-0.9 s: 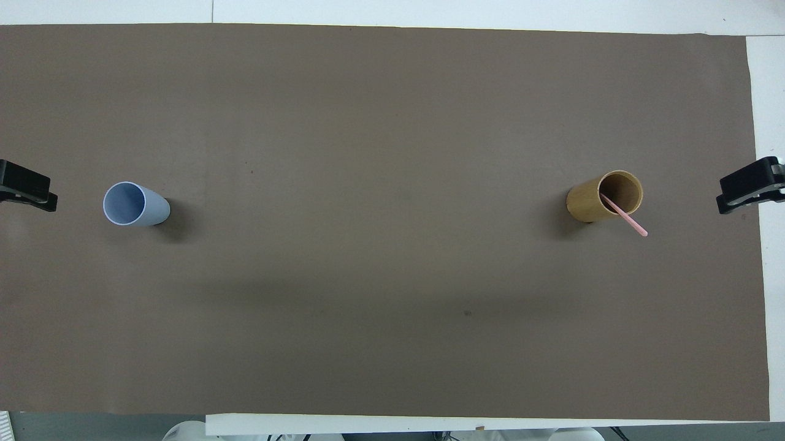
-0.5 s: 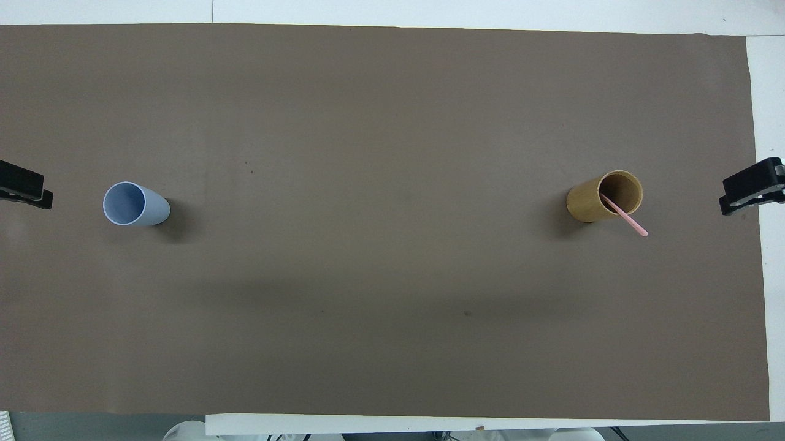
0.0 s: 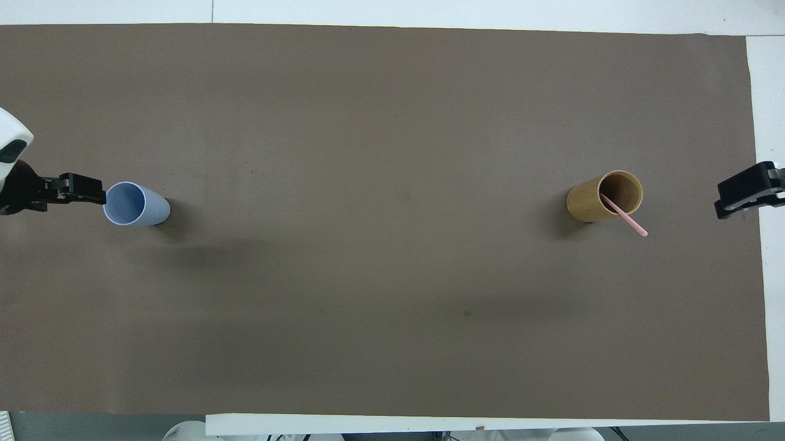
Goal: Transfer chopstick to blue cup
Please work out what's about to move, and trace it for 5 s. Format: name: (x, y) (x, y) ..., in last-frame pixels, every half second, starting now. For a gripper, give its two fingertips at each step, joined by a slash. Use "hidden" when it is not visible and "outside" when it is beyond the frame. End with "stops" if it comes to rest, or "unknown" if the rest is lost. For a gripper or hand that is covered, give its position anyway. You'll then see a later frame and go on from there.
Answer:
blue cup: (136, 205) (136, 205) (151, 194) (286, 211) (332, 227) (336, 230) (336, 230) (336, 230) (336, 230) hidden hidden
pink chopstick: (619, 211) (619, 211) (619, 211) (619, 211) (619, 211) (621, 212) (636, 203) (623, 185) (392, 223) hidden hidden
robot's left gripper: (99, 196)/(43, 203) (129, 200)/(84, 206) (120, 205)/(116, 206) (272, 210)/(270, 211) (325, 228)/(312, 235) (330, 213)/(285, 236) (146, 181)/(87, 199) (49, 180)/outside (57, 180)/outside stops
robot's right gripper: outside/(723, 211) (780, 205)/(705, 207) (671, 209)/(618, 213) (649, 223)/(609, 225) (644, 219)/(611, 221) (632, 224)/(627, 225) (649, 217)/(645, 217) (643, 202)/(637, 202) (394, 242)/(388, 240) (313, 271)/(308, 269) (316, 280)/(312, 277)

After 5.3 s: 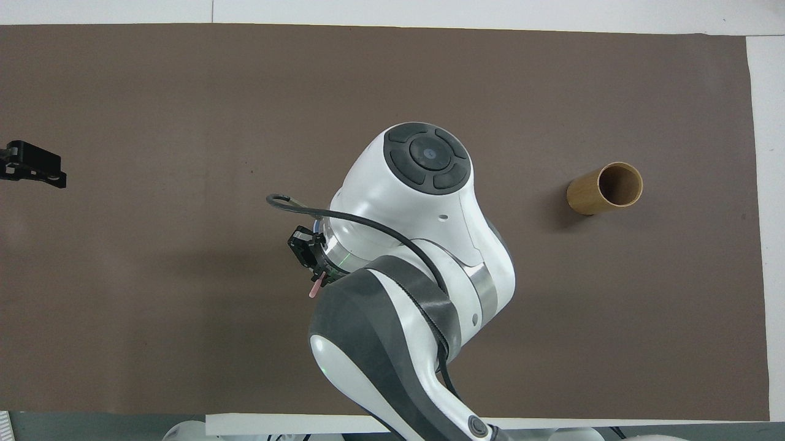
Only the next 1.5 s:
robot's right gripper: (323, 279)/(319, 277) (322, 274)/(316, 270) (398, 214)/(356, 182) (654, 174)/(592, 156)

